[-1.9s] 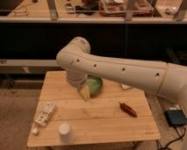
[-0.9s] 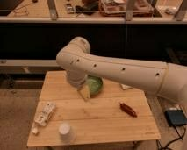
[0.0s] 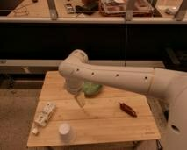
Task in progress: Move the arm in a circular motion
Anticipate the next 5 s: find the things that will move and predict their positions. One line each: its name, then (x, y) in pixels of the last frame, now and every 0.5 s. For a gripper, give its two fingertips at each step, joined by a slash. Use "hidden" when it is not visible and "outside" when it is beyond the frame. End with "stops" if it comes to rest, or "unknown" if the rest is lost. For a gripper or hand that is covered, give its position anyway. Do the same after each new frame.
robot's right gripper: (80, 104)/(65, 89) (86, 101)/(72, 89) (103, 87)/(90, 75) (119, 100)/(106, 85) (97, 117)/(84, 98) (62, 121)/(47, 103) (75, 99)/(60, 87) (90, 80)/(77, 70) (116, 86)/(104, 74) (115, 101)/(101, 87) (87, 109)/(72, 94)

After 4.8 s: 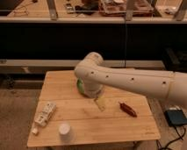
robot's right gripper: (101, 108)/(86, 93) (72, 107)/(57, 92) (70, 98)/(56, 87) (88, 86)/(75, 75) (114, 89)/(100, 77) (112, 110)/(97, 94) (77, 118)/(59, 102) (72, 104)/(56, 91) (88, 90)/(74, 78) (112, 87)/(98, 75) (119, 102)/(103, 87)

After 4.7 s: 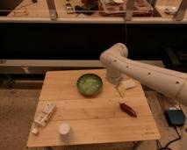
robot's right gripper: (121, 95)/(106, 82) (109, 107)/(92, 91) (79, 115)/(60, 100) (74, 100)/(56, 89) (94, 88)/(78, 79) (119, 92)/(103, 81) (110, 104)/(93, 90) (79, 115)/(59, 101) (73, 101)/(55, 90) (90, 87)/(75, 77) (110, 85)/(94, 74)

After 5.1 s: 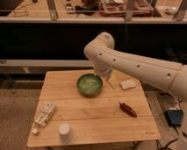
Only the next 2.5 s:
robot's right gripper: (113, 87)/(96, 75) (106, 106)/(87, 90) (75, 113)/(57, 99) (71, 97)/(53, 86) (89, 85)/(73, 75) (110, 91)/(95, 78)

